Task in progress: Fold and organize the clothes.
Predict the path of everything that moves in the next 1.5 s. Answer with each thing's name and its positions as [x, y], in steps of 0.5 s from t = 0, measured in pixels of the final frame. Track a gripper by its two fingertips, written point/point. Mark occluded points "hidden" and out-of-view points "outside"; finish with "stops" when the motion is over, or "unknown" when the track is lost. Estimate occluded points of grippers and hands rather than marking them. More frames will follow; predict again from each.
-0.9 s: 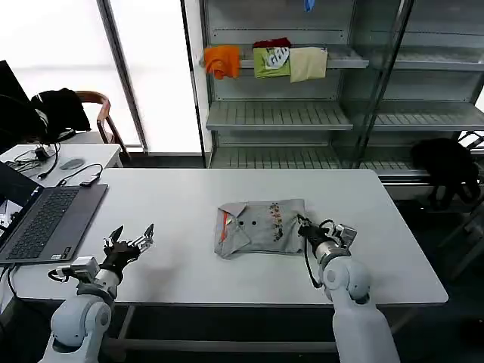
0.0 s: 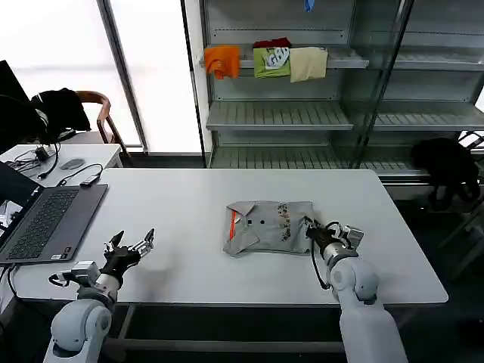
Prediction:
robot's right gripper: [297, 210]/[318, 215] [302, 215]/[324, 219] [334, 219]/[360, 218] [349, 220]/[376, 216]

